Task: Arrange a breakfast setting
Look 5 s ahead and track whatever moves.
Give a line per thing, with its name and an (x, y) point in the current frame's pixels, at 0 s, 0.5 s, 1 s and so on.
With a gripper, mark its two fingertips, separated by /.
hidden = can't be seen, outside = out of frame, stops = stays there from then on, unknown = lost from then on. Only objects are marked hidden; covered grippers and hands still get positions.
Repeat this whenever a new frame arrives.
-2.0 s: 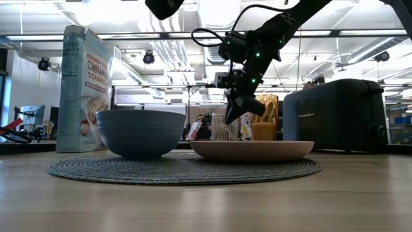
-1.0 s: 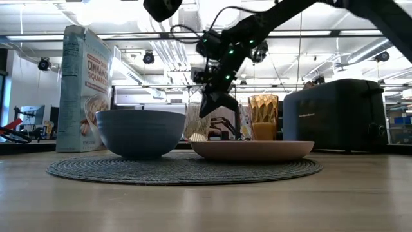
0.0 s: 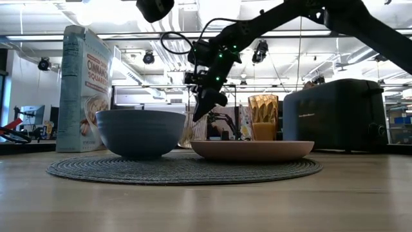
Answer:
robot's left gripper: outside outside outside outside outside outside outside (171, 11)/(168, 6) outside outside outside
robot's right gripper: (197, 119)/(197, 119) (198, 119)/(198, 119) (199, 119)/(198, 119) (197, 117)/(197, 115) (204, 113)/(203, 111) (213, 87)/(213, 87) (249, 82)/(249, 82) (261, 89)/(263, 88) stops

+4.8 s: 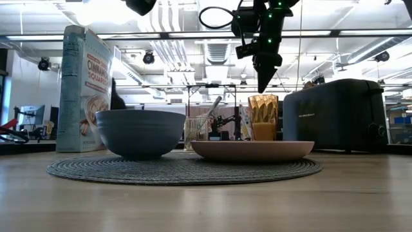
amber glass of juice: (263, 122) (263, 122) (263, 122) (263, 122) (259, 119) (252, 115) (241, 113) (225, 114) (213, 114) (208, 115) (203, 116)
robot's right gripper: (263, 91)/(262, 90) (263, 93)/(263, 92) (262, 99)/(263, 98) (260, 99)/(261, 99) (261, 99)/(261, 99) (255, 91)/(255, 91) (241, 81)/(241, 81) (221, 80)/(221, 80) (217, 84)/(217, 84) (215, 88)/(215, 88) (212, 82)/(212, 83)

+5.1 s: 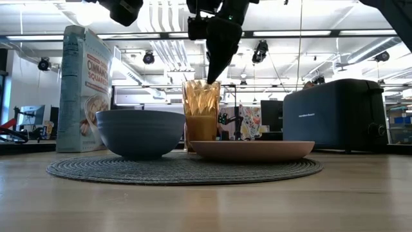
robot's left gripper: outside outside outside outside outside outside outside (153, 44)/(153, 39) (145, 59)/(146, 55) (136, 71)/(136, 67) (138, 69)/(138, 65)
robot's right gripper: (214, 82)/(213, 83) (223, 50)/(222, 54) (260, 59)/(259, 63) (277, 56)/(276, 62) (284, 84)/(284, 87) (294, 102)/(293, 104) (287, 91)/(287, 93) (273, 61)/(273, 65) (263, 32)/(263, 36) outside (342, 29)/(337, 36)

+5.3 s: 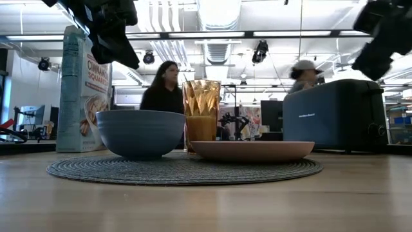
cinnamon squares cereal box: (84, 91) (84, 91) (84, 91) (84, 91) (84, 91) (84, 91) (84, 91) (87, 91) (94, 92) stops
robot's left gripper: (137, 68)/(138, 64) (138, 67)/(139, 63) (114, 86)/(116, 84) (89, 94)/(92, 92) (68, 98)/(73, 98) (54, 103)/(76, 105) (59, 97)/(85, 98) (60, 102)/(87, 104) (78, 107)/(102, 113) (85, 108)/(99, 113) (86, 100)/(98, 104)
robot's right gripper: (358, 69)/(356, 73) (392, 96)/(389, 100) stops

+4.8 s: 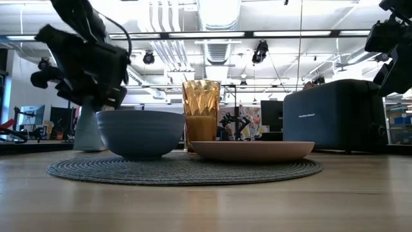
cinnamon squares cereal box: (95, 92) (94, 87) (77, 79) (67, 83) (63, 85) (50, 76) (38, 63) (33, 53) (28, 43) (28, 51) (38, 56)
blue bowl: (141, 133) (141, 133) (141, 133) (141, 133) (141, 133) (141, 133) (141, 133) (141, 133) (141, 133) (143, 133) (154, 134)
robot's left gripper: (86, 107)/(98, 110) (79, 90)/(89, 93) (58, 65)/(65, 65) (37, 40)/(43, 35) (34, 53)/(40, 49) (10, 47)/(16, 41) outside outside outside outside outside

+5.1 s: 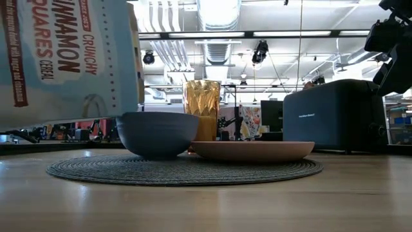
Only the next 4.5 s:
cinnamon squares cereal box: (40, 57) (46, 64) (46, 64) (46, 64) (46, 64) (46, 64) (46, 66) (47, 60) (57, 32) (72, 37)
robot's left gripper: outside outside outside outside outside outside outside outside outside (45, 2)/outside

